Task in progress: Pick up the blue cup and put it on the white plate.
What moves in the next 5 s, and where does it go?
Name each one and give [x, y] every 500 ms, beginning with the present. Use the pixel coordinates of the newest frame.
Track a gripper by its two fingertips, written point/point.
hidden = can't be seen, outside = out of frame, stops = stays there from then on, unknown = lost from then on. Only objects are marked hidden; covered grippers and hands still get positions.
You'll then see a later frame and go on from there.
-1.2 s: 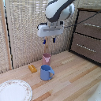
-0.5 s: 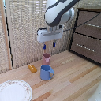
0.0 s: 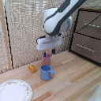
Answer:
blue cup: [46, 73] [46, 73] [46, 73] [46, 73] [47, 73] [47, 71] [42, 65] [32, 63] [22, 68] [16, 77] [12, 86]
gripper: [54, 53]/[46, 55] [54, 60]/[46, 62] [54, 67]/[46, 70] [55, 70]/[47, 73] [52, 71]/[50, 72] [51, 68]/[51, 69] [47, 61]/[47, 61] [36, 59]/[36, 60] [26, 63]/[26, 64] [21, 73]/[20, 73] [16, 82]/[15, 82]

